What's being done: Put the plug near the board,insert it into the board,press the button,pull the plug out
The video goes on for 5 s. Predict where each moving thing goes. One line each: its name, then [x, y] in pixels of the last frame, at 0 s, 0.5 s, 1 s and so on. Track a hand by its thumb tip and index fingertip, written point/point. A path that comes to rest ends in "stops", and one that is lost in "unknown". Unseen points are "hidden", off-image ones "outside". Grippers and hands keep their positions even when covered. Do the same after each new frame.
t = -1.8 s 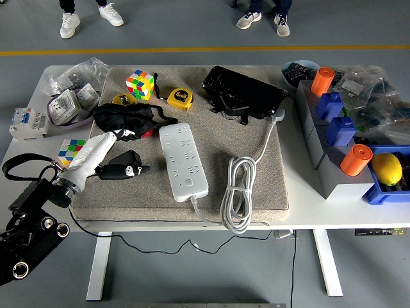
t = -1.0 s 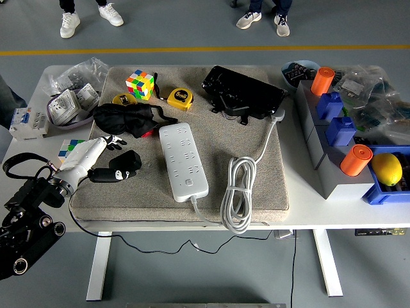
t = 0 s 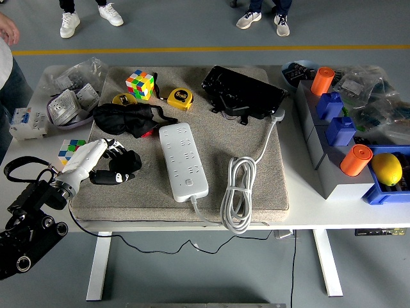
black power adapter plug: [126, 162] [126, 162] [126, 162] [129, 160] [142, 156] [161, 153] [165, 153] [162, 154] [159, 153] stops
white and black robot hand: [135, 176]/[128, 153] [137, 172]/[130, 151] [139, 169]/[131, 150] [142, 167]/[134, 148] [155, 164]/[150, 143] [173, 163]/[171, 141] [177, 162]/[176, 141] [173, 163]/[172, 143] [171, 163]/[170, 142] [170, 163]/[169, 143] [169, 165]/[168, 144]
human hand on the left: outside outside [20, 148]/[23, 171] [22, 146]/[23, 170] [23, 144]/[22, 169] [22, 118]/[22, 139] [48, 47]/[53, 59] [98, 28]/[107, 40] [162, 76]/[170, 93] [175, 95]/[183, 118] [176, 100]/[183, 126]
human hand on the right: [4, 39]/[13, 44] [11, 38]/[19, 42] [16, 37]/[24, 41] [17, 38]/[25, 42] [16, 37]/[24, 42] [24, 27]/[30, 32] [59, 7]/[64, 12] outside outside outside outside

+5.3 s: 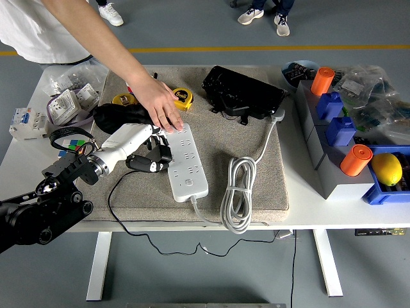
white and black robot hand: [168, 166]/[168, 145] [168, 167]/[168, 146] [167, 166]/[168, 146] [161, 171]/[168, 142] [167, 166]/[169, 135] [167, 162]/[163, 132] [162, 159]/[158, 141] [164, 164]/[160, 149] [167, 165]/[164, 150] [174, 164]/[170, 148] [182, 164]/[178, 148]

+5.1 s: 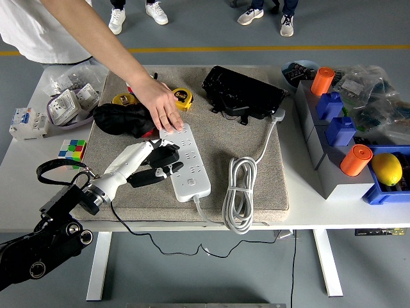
white and black robot hand: [183, 164]/[179, 148] [188, 165]/[184, 148] [195, 164]/[191, 148] [192, 165]/[188, 149] [194, 168]/[190, 153] [193, 154]/[191, 137] [201, 171]/[199, 149] [201, 200]/[206, 184] [190, 203]/[199, 185] [181, 206]/[192, 184] [175, 208]/[189, 180]
human hand on the right: outside outside outside outside outside outside outside outside [173, 11]/[177, 15] [201, 35]/[203, 42] [191, 59]/[193, 66]

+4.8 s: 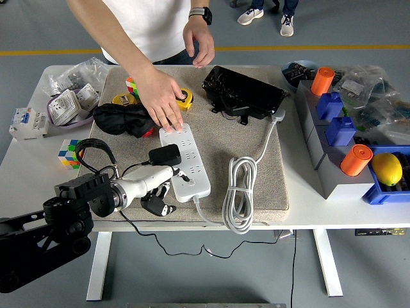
white and black robot hand: [176, 208]/[189, 181] [174, 207]/[188, 180] [179, 207]/[195, 181] [178, 207]/[194, 183] [178, 207]/[194, 182] [184, 201]/[199, 176] [202, 182]/[214, 156] [217, 176]/[221, 149] [220, 179]/[219, 152] [219, 178]/[218, 151] [217, 176]/[217, 148]
human hand on the left: [184, 98]/[183, 126] [184, 98]/[183, 126] [184, 98]/[183, 126] [184, 98]/[183, 126] [183, 101]/[181, 125] [175, 118]/[172, 131] [168, 141]/[172, 158] [168, 143]/[175, 162] [168, 141]/[175, 162] [171, 125]/[176, 147] [175, 106]/[181, 125]
human hand on the right: [192, 56]/[194, 64] [189, 63]/[191, 70] [179, 67]/[183, 74] [175, 69]/[181, 75] [179, 73]/[185, 79] [185, 117]/[196, 132] [169, 141]/[187, 164] [168, 138]/[183, 161] [168, 138]/[184, 161] [179, 106]/[192, 125] [194, 39]/[201, 49]

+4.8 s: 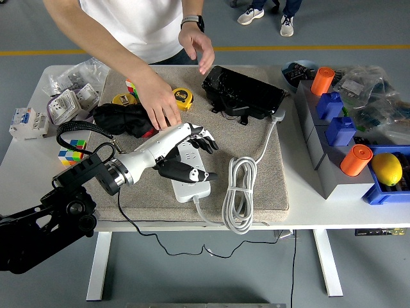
white and black robot hand: [218, 176]/[218, 149] [217, 177]/[217, 148] [206, 179]/[211, 150] [189, 192]/[200, 164] [180, 204]/[194, 177] [181, 208]/[195, 182] [180, 207]/[194, 183] [179, 207]/[193, 183] [187, 195]/[202, 168] [194, 180]/[202, 148] [192, 169]/[191, 136]
human hand on the right: [193, 58]/[201, 71] [195, 9]/[202, 15] outside outside outside outside [159, 4]/[162, 9] [158, 2]/[161, 6] stops

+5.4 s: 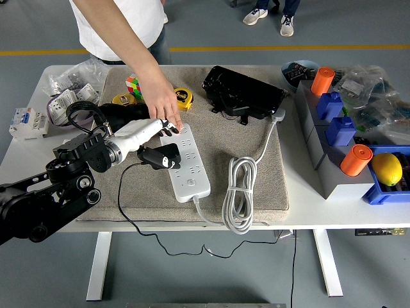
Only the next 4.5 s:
black power adapter plug: [164, 155] [164, 155] [164, 155] [166, 155] [168, 154] [169, 150] [165, 146] [149, 142] [135, 147] [129, 151]
white and black robot hand: [180, 166]/[178, 133] [174, 168]/[170, 139] [176, 165]/[171, 143] [178, 163]/[174, 142] [180, 161]/[177, 141] [182, 154]/[177, 138] [176, 148]/[170, 134] [160, 144]/[154, 129] [145, 148]/[138, 133] [139, 151]/[132, 137]
human hand on the left: [176, 106]/[182, 127] [176, 106]/[182, 127] [178, 107]/[184, 129] [183, 112]/[194, 136] stops

